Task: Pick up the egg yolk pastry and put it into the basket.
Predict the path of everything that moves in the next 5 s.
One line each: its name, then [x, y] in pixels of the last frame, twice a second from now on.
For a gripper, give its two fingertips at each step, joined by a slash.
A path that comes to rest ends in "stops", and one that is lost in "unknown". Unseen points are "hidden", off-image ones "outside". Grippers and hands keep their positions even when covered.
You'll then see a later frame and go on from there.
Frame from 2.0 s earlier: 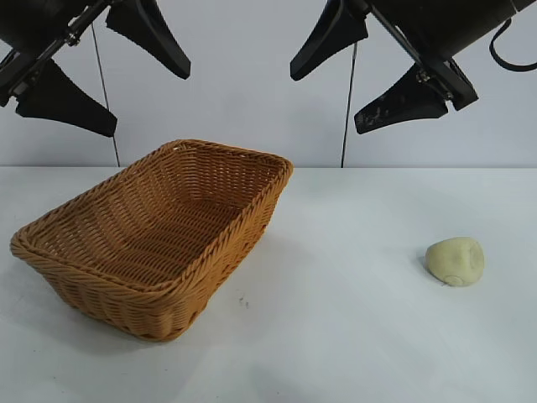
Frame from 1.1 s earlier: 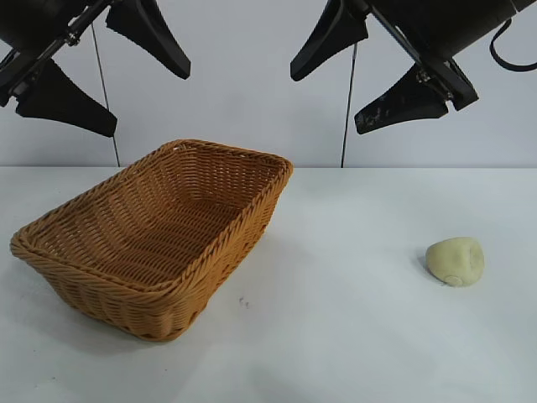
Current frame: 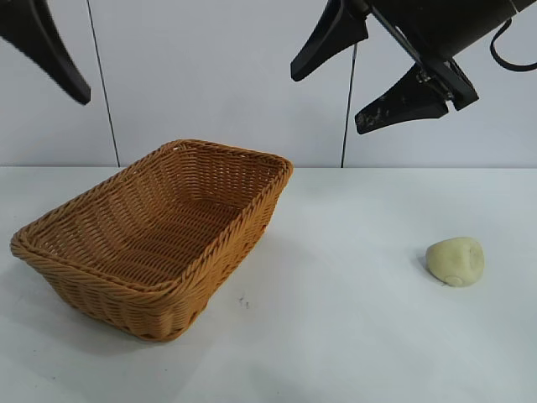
brown wicker basket: [154, 238] [154, 238] [154, 238] [154, 238] [154, 238] [205, 236] [213, 203] [239, 225] [260, 230] [253, 256] [253, 256]
left gripper: [86, 102]/[0, 166] [78, 156]/[0, 224] [94, 220]/[3, 296] [116, 272]/[38, 346] [97, 280]/[65, 322] [100, 263]/[86, 285] [100, 218]/[84, 228] [123, 218]/[103, 216] [145, 221]/[122, 216] [147, 242]/[120, 236] [170, 230]/[91, 245]

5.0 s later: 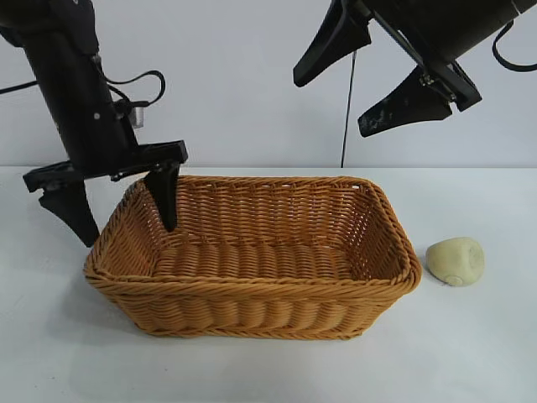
left gripper: [170, 230]/[91, 245] [150, 132]/[71, 137] [76, 127]/[1, 131] [31, 133]/[0, 136] outside outside outside outside outside outside outside
right gripper: [296, 83]/[361, 133] [296, 83]/[361, 133] [296, 83]/[361, 133] [296, 84]/[361, 134] [297, 86]/[362, 134] [297, 86]/[362, 135] [297, 85]/[362, 133] [308, 97]/[374, 139] [422, 139]/[504, 149] [451, 197]/[527, 201] [431, 250]/[496, 255]

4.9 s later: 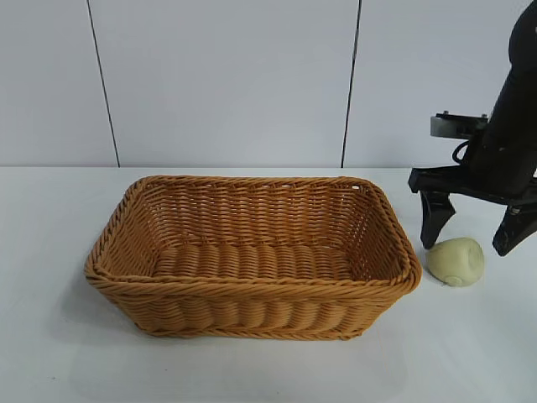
pale yellow egg yolk pastry: [455, 261] [457, 261] [465, 222] [463, 148] [363, 135] [276, 195] [259, 254] [259, 264] stops
right gripper: [427, 248]/[500, 254] [442, 256]/[484, 256] [455, 222]/[485, 215] [454, 150]/[483, 138] [353, 139]/[381, 123] [268, 198]/[292, 182] [240, 243]/[281, 229] [249, 193]/[317, 174] [328, 144]/[403, 131] [412, 129]/[485, 121] [477, 118]/[535, 113]

